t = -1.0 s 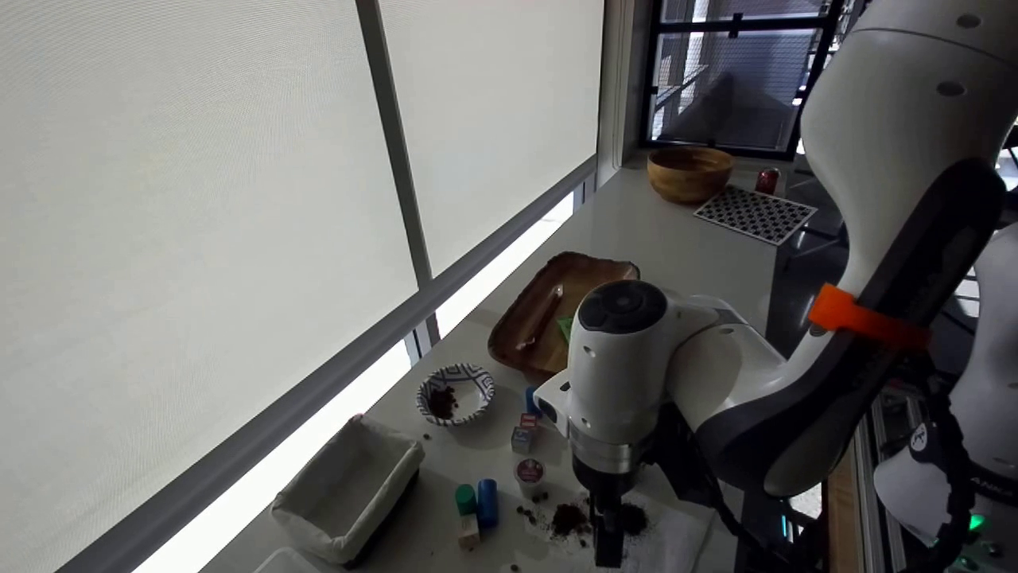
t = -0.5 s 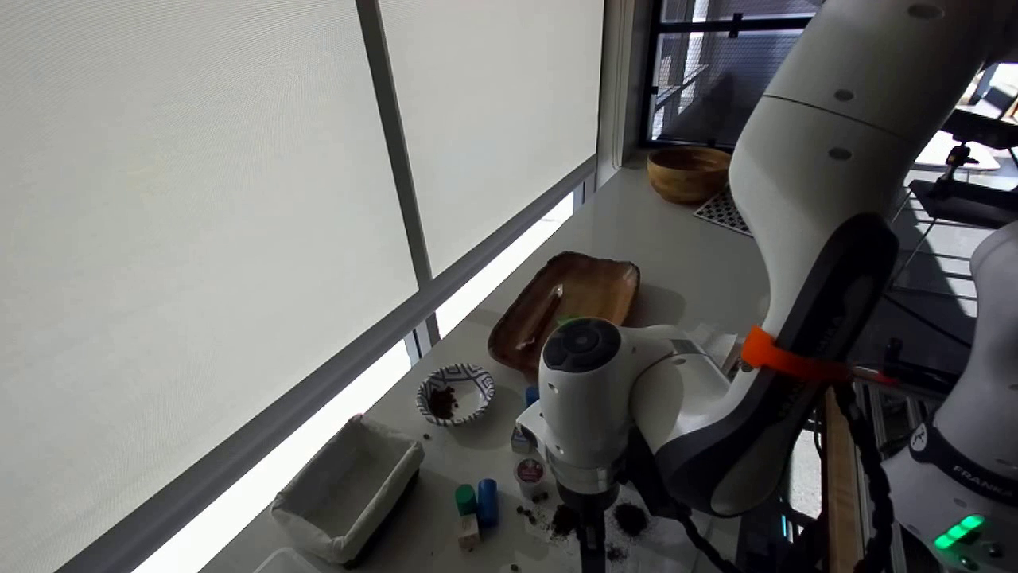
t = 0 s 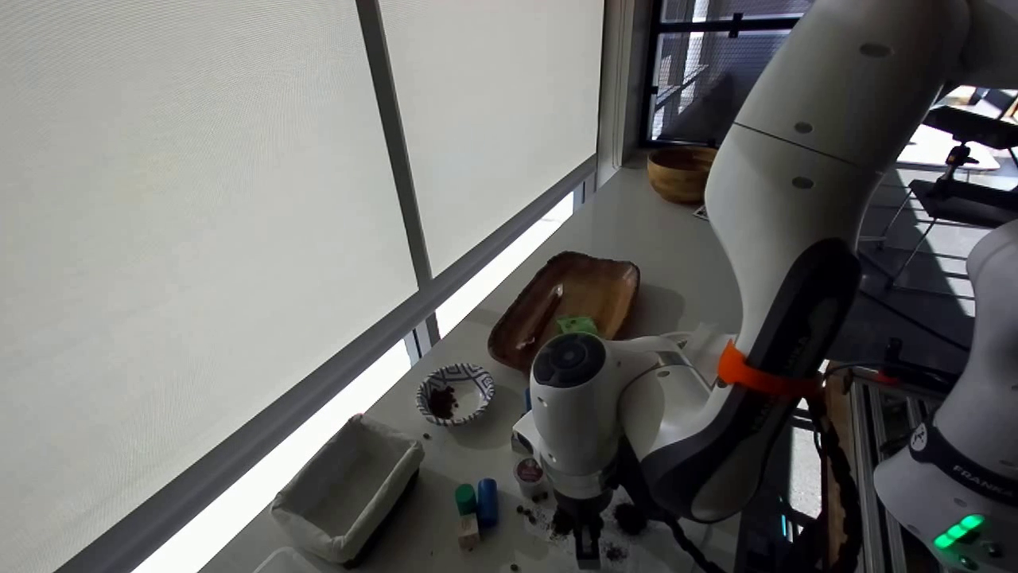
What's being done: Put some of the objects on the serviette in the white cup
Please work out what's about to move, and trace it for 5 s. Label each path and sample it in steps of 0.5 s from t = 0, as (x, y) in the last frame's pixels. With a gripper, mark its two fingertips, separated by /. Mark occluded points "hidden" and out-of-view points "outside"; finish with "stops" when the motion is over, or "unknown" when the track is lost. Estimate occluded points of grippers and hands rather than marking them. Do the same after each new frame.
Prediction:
gripper: (586, 512)/(589, 557) (583, 516)/(586, 554) (580, 519)/(583, 551) (578, 523)/(580, 548) (576, 527)/(577, 543) (575, 531)/(576, 539) (574, 533)/(575, 539) (564, 528)/(564, 531) (564, 520)/(564, 531) (569, 511)/(571, 545) (572, 520)/(572, 540)

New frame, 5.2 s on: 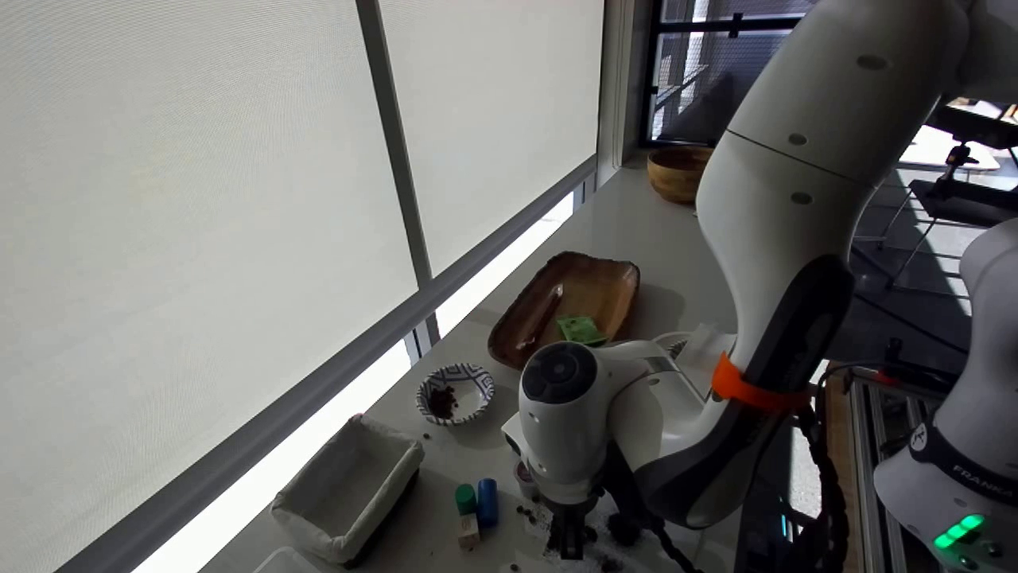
gripper: (572, 521)/(573, 539) (573, 521)/(573, 539) (573, 521)/(573, 537) (573, 526)/(573, 531) (571, 526)/(571, 530) (564, 522)/(564, 526) (572, 484)/(572, 487) (623, 433)/(623, 436) (633, 414)/(633, 418) (627, 396)/(625, 414) (621, 389)/(613, 437)

